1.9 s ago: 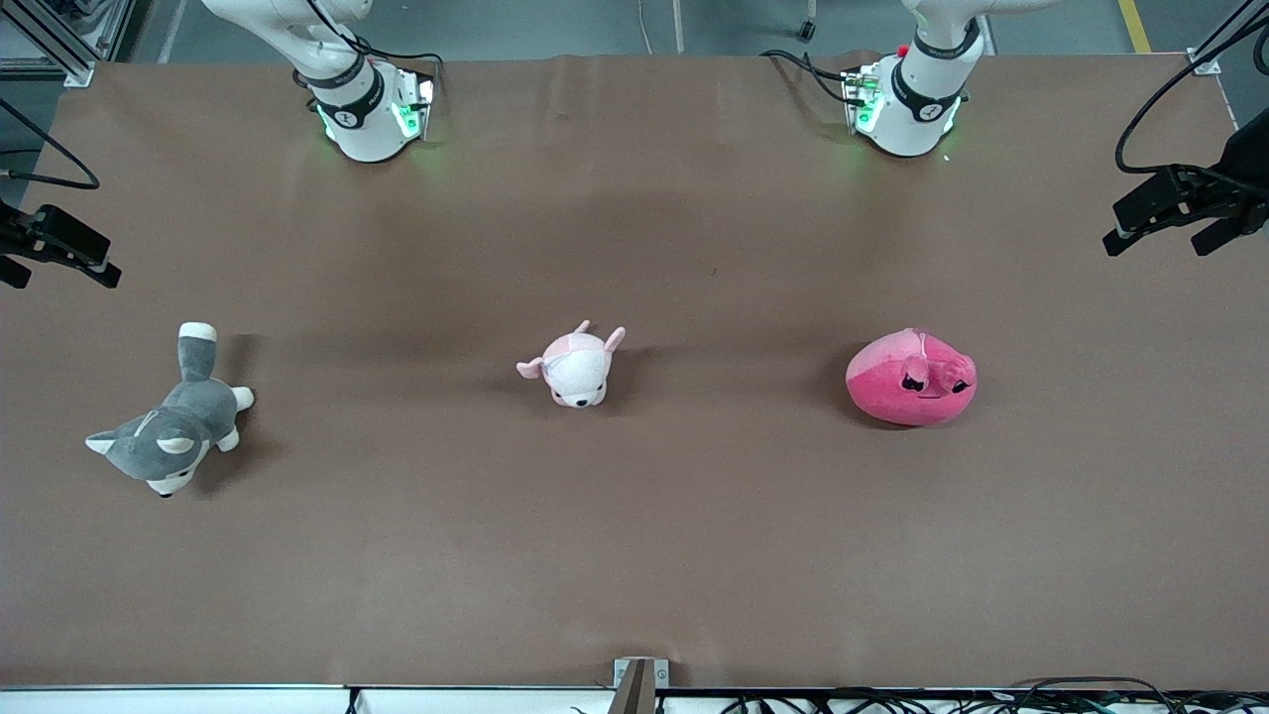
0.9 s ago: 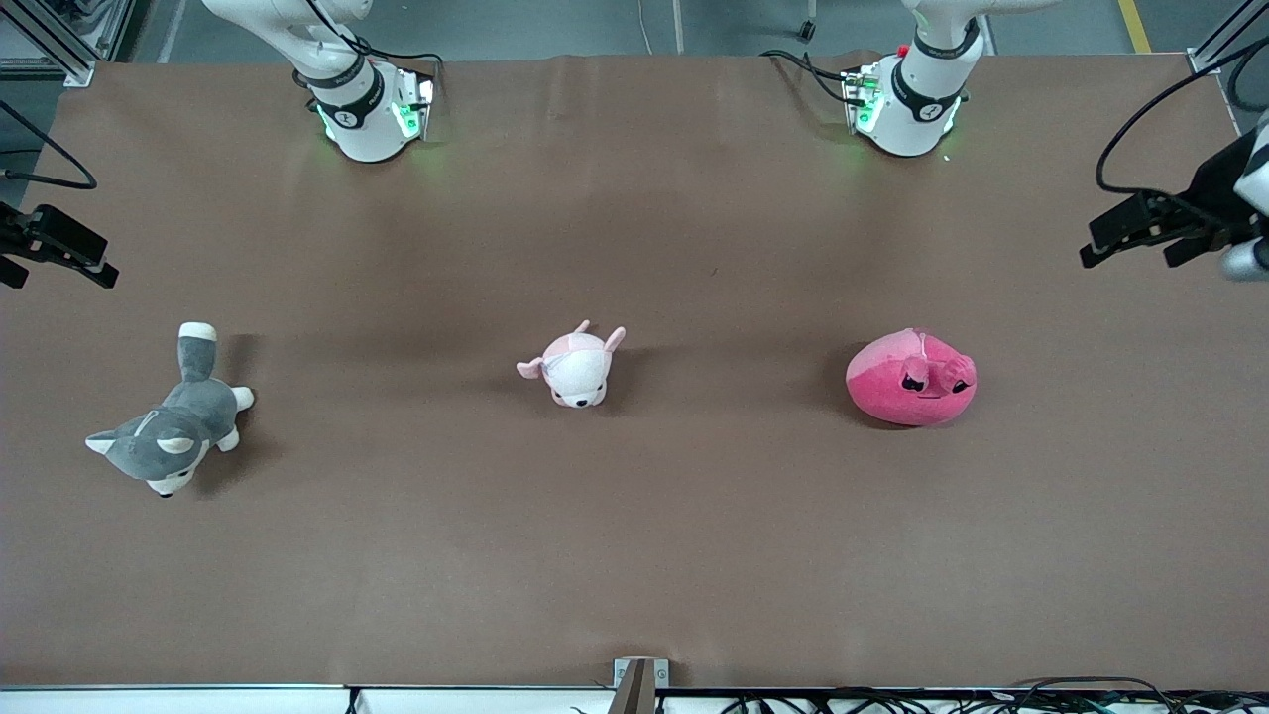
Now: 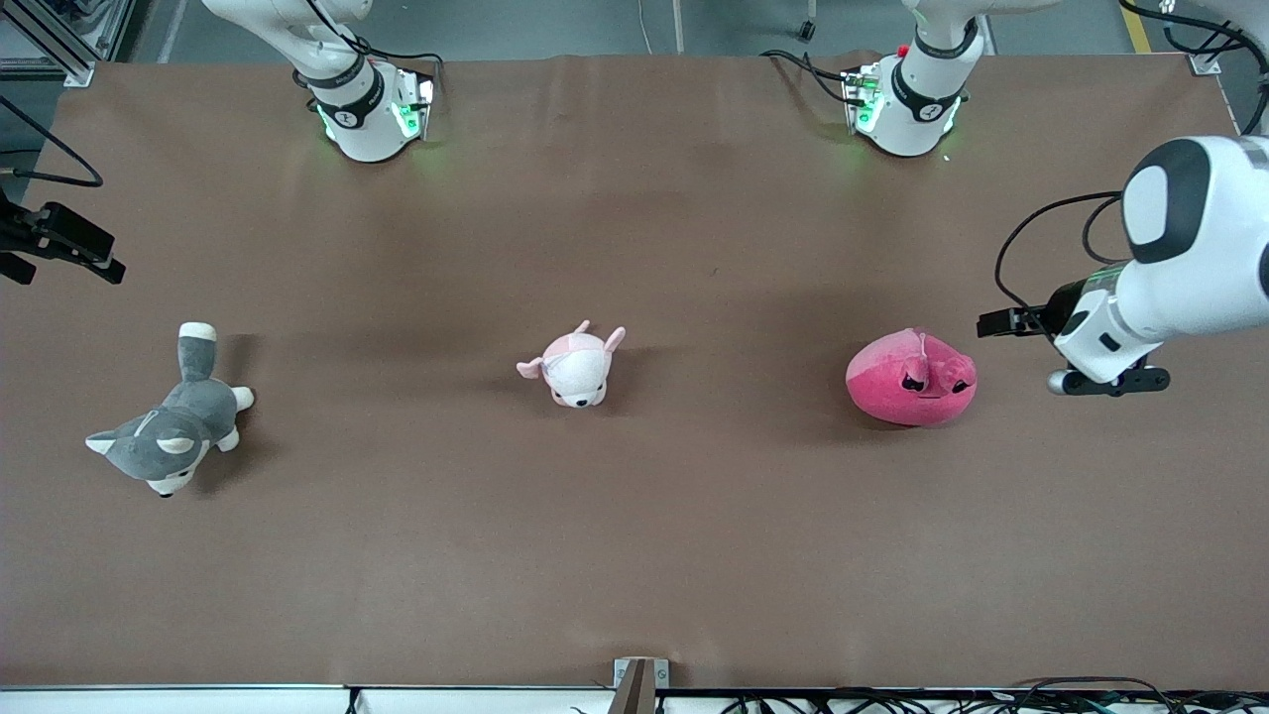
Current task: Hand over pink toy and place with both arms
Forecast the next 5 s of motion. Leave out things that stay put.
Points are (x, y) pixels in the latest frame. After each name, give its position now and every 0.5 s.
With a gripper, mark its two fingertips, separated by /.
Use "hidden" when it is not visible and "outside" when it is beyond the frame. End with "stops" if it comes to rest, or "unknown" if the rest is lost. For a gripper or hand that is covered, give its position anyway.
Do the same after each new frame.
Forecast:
bright pink round plush toy: (910, 379) (910, 379) (916, 385) (922, 390) (911, 376) (790, 324) (650, 284) (561, 266) stops
robot's left gripper: (985, 326)/(1046, 322) (949, 349)/(1006, 346) (942, 368)/(984, 365) (951, 370)/(961, 369) (938, 353)/(947, 351) (825, 291)/(835, 288) (648, 239)/(659, 236) (563, 218)/(573, 215) stops
robot's right gripper: (33, 277)/(117, 276) (34, 275)/(118, 274) (42, 272)/(127, 270) (31, 266)/(118, 265) (57, 254)/(140, 251) (133, 247)/(193, 231) (240, 249)/(271, 225) (332, 242)/(357, 210) (431, 247)/(463, 213) (481, 251)/(519, 216) (499, 256)/(538, 223)

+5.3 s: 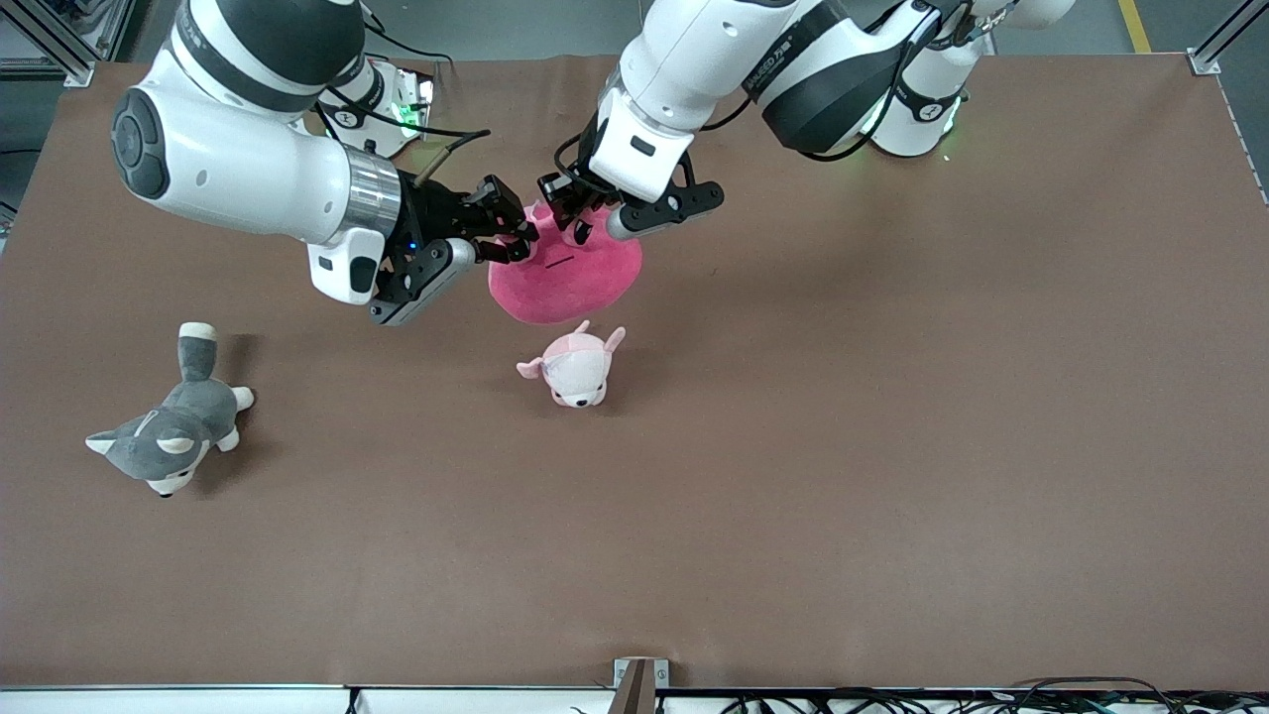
bright pink round plush toy: (565, 264) (567, 264) (510, 284) (426, 335) (352, 381) (357, 395) (370, 401) (374, 406) (369, 411) stops
robot's left gripper: (560, 222)/(570, 218) (561, 222)/(569, 219) (553, 231)/(604, 218) (627, 243)/(699, 229) (824, 180)/(907, 166) (970, 237)/(1054, 230) (1036, 247)/(1119, 240) (1084, 219)/(1168, 216) (1095, 241)/(1180, 238) (1124, 271)/(1207, 268) (1130, 271)/(1213, 268)
robot's right gripper: (510, 253)/(537, 231) (520, 247)/(526, 243) (502, 245)/(508, 240) (350, 319)/(355, 317) (297, 373)/(301, 372) (319, 389)/(322, 389) (328, 397)/(331, 396) (337, 398)/(341, 398) (269, 411)/(298, 400) (104, 359)/(171, 347) outside/(90, 293)

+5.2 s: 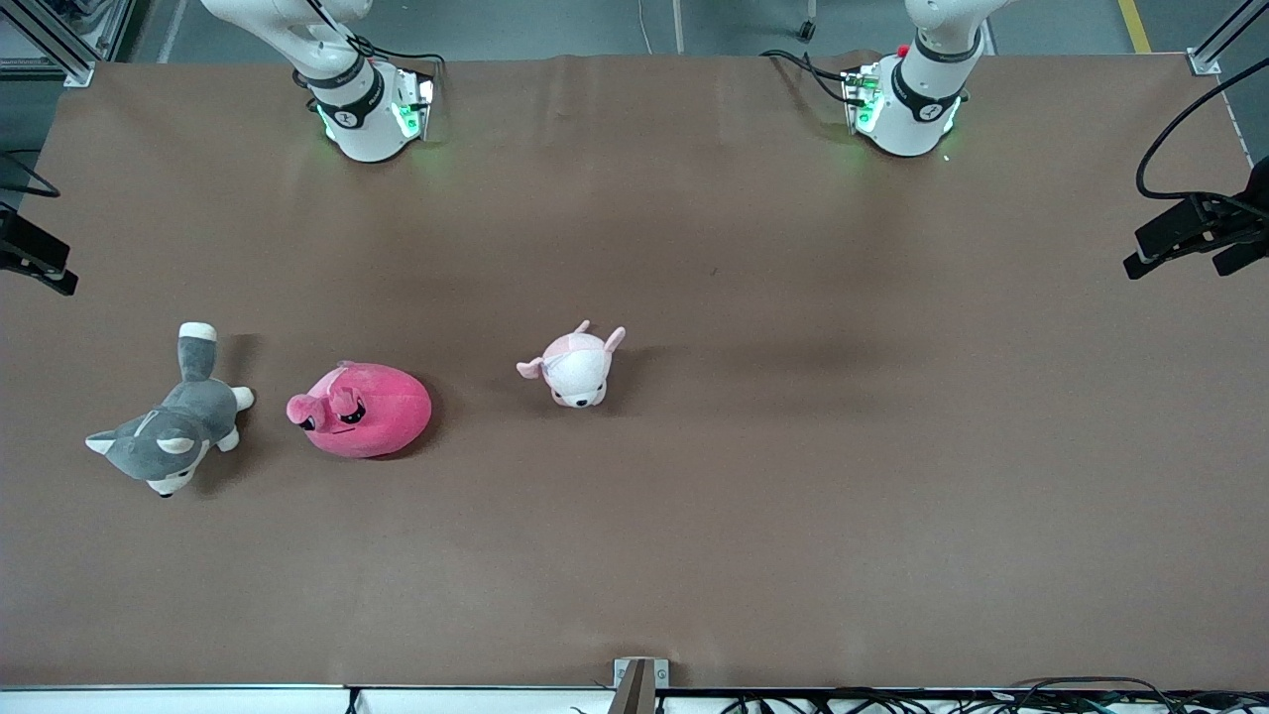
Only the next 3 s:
robot's right gripper: outside/(71, 287) outside/(63, 299) (3, 279)/(89, 284) (23, 266)/(107, 270) stops

